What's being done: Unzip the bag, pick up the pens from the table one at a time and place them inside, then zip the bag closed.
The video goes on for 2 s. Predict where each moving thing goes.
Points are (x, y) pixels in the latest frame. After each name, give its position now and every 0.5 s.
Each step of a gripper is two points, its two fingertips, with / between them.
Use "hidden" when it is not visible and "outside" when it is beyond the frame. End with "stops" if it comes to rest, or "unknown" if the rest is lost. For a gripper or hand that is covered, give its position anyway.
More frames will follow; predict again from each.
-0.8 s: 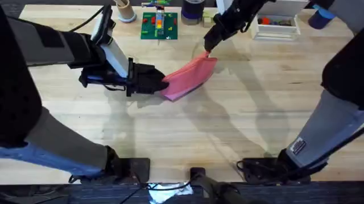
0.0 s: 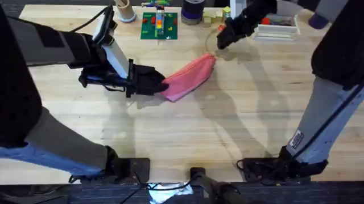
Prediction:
robot's left gripper: (168, 83)/(168, 83) (168, 83)/(168, 83) (168, 83)/(168, 83) (167, 74)/(169, 94) (162, 64)/(164, 85)
robot's right gripper: (219, 46)/(219, 46) (227, 28)/(227, 28) (240, 36)/(260, 20) (245, 37)/(267, 20) (253, 38)/(277, 15)

